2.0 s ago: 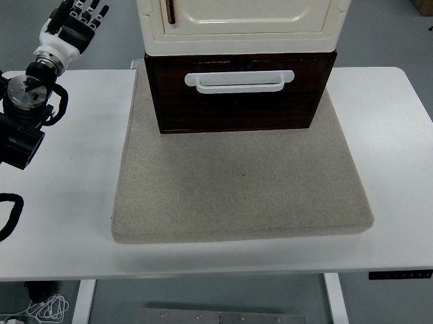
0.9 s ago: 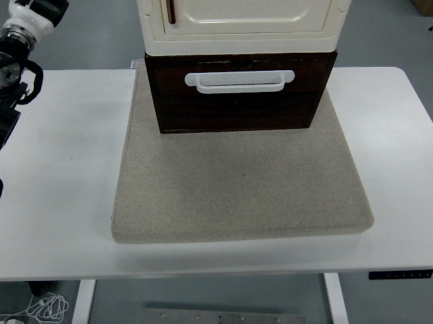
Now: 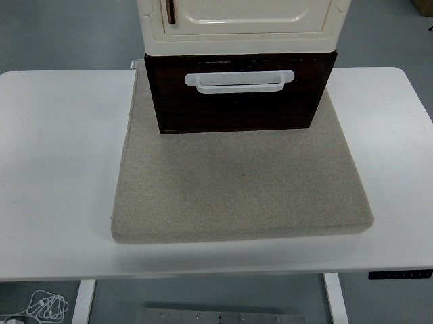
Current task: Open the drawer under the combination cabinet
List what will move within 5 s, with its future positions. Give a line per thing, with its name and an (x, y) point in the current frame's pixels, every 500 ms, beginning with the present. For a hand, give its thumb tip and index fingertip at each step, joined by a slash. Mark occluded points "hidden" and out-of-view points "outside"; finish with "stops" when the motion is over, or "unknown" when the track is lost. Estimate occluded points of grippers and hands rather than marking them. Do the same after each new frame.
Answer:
black and white robot hand: outside outside outside (263, 70)/(308, 27) (235, 114)/(279, 64) (225, 117)/(259, 71) (229, 123)/(259, 77) (236, 124)/(260, 78) (237, 119)/(259, 72) (233, 114)/(253, 70) (233, 119)/(255, 72)

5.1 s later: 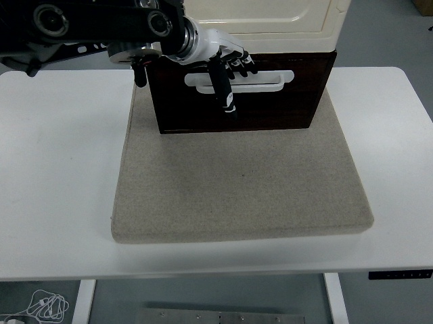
dark wooden drawer with white handle: (241, 78) (241, 78) (241, 79) (241, 81) (242, 84) (243, 88) (244, 91) (245, 93) (246, 96) stops
black and white robot hand: (233, 120)/(256, 73) (233, 125)/(256, 81) (232, 128)/(255, 84) (233, 132)/(257, 89) (235, 137)/(262, 94) (237, 143)/(266, 100) (238, 148)/(269, 106) (242, 152)/(275, 109) (244, 155)/(279, 114) (244, 159)/(282, 119) (252, 159)/(294, 119)

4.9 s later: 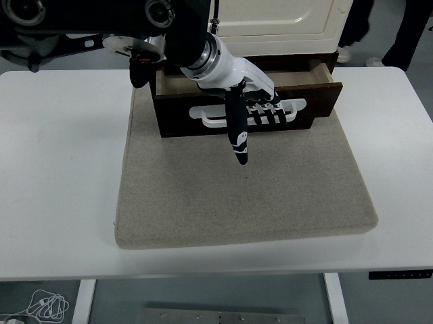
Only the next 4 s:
black and white robot hand: (244, 163)/(283, 124) (275, 149)/(323, 104) (378, 9)/(412, 1) outside outside outside outside (53, 2)/(61, 0) (68, 4)/(74, 0)

